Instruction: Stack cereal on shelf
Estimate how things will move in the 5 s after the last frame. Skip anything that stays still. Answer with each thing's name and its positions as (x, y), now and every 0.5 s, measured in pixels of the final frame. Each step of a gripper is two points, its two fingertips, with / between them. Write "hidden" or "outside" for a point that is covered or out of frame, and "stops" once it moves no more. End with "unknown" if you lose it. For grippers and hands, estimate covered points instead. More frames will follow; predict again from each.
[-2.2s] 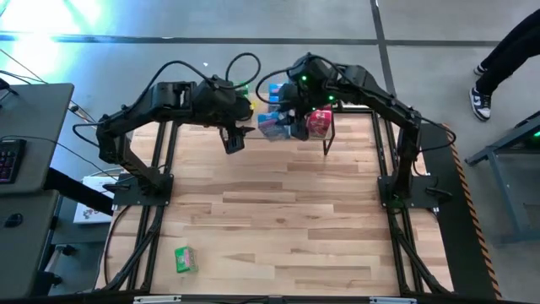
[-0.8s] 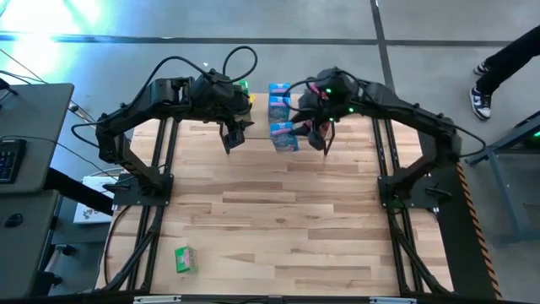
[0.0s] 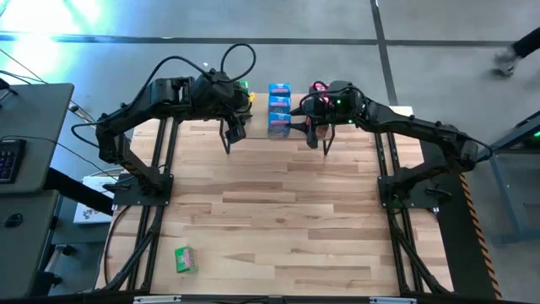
robot's right gripper: (286, 126)/(287, 116) (283, 125)/(284, 116) (285, 126)/(286, 117) (284, 123)/(286, 114) (282, 124)/(284, 115) (283, 125)/(284, 115) (283, 125)/(286, 112) (286, 121)/(289, 108) (286, 129)/(290, 116) (280, 144)/(284, 131) (279, 144)/(284, 132)

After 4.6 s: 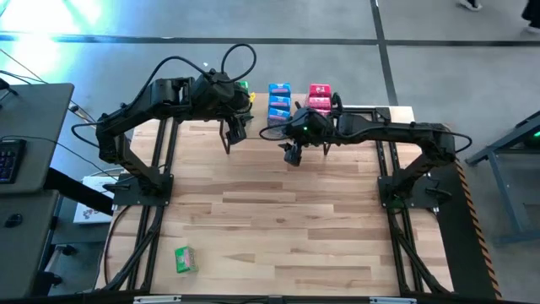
robot's right gripper: (279, 145)/(284, 133) (280, 144)/(284, 131) (280, 141)/(285, 129) (279, 139)/(285, 128) (277, 139)/(283, 127) (300, 125)/(310, 114) (325, 126)/(337, 117) (329, 137)/(341, 128) (338, 127)/(351, 120) (332, 122)/(345, 114) (330, 121)/(343, 113)

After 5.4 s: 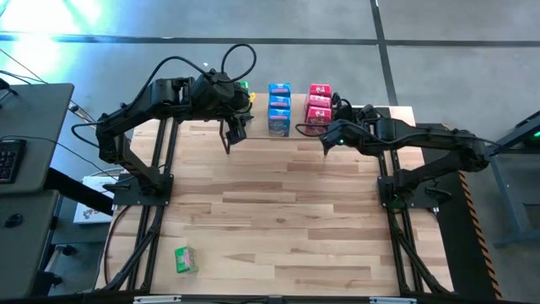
robot's right gripper: (330, 121)/(342, 113) (323, 127)/(335, 117) (311, 147)/(312, 131) (347, 163)/(345, 147) (361, 168)/(359, 153) (354, 168)/(353, 155) (343, 173)/(342, 161) (339, 176)/(339, 165) stops

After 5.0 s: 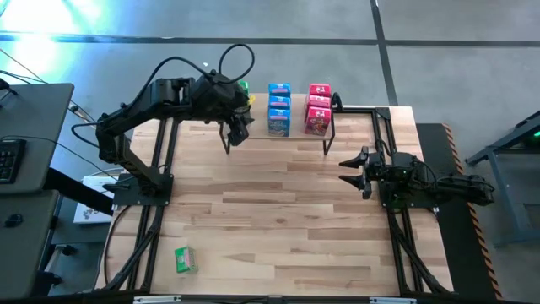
robot's left gripper: (247, 104)/(253, 119) (231, 129)/(242, 139) (224, 160)/(237, 165) (211, 197)/(226, 199) (187, 229)/(203, 227) (173, 246)/(189, 245) (175, 257)/(191, 255) (169, 267)/(190, 263) (169, 264)/(190, 260) (171, 263)/(191, 259) (173, 262)/(189, 260)

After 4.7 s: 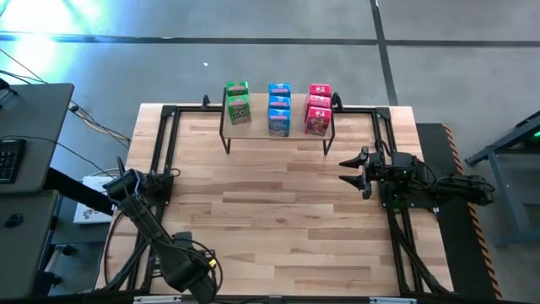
green cereal box: hidden hidden hidden hidden (202, 235) (225, 208) hidden hidden (239, 138) (240, 128) (241, 123)
robot's left gripper: (172, 262)/(190, 260) (174, 262)/(189, 259) (176, 261)/(188, 260) (178, 257)/(188, 256) (190, 235)/(200, 238) (213, 198)/(220, 203) (218, 163)/(221, 172) (223, 140)/(224, 150) (230, 126)/(230, 136) (232, 119)/(231, 129) (233, 113)/(233, 123)

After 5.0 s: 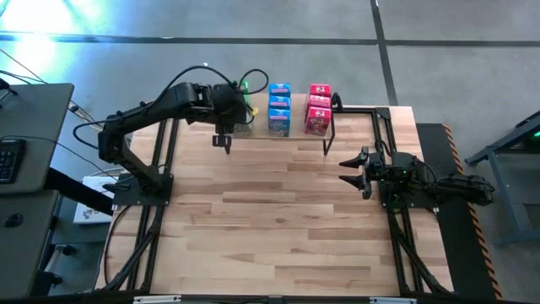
robot's left gripper: (233, 113)/(233, 123) (233, 113)/(233, 122) (234, 112)/(234, 122) (234, 112)/(234, 122) (234, 111)/(234, 124) (235, 109)/(234, 124) (234, 101)/(234, 117) (218, 111)/(219, 128) (203, 128)/(203, 145) (204, 144)/(205, 159) (206, 154)/(206, 167)

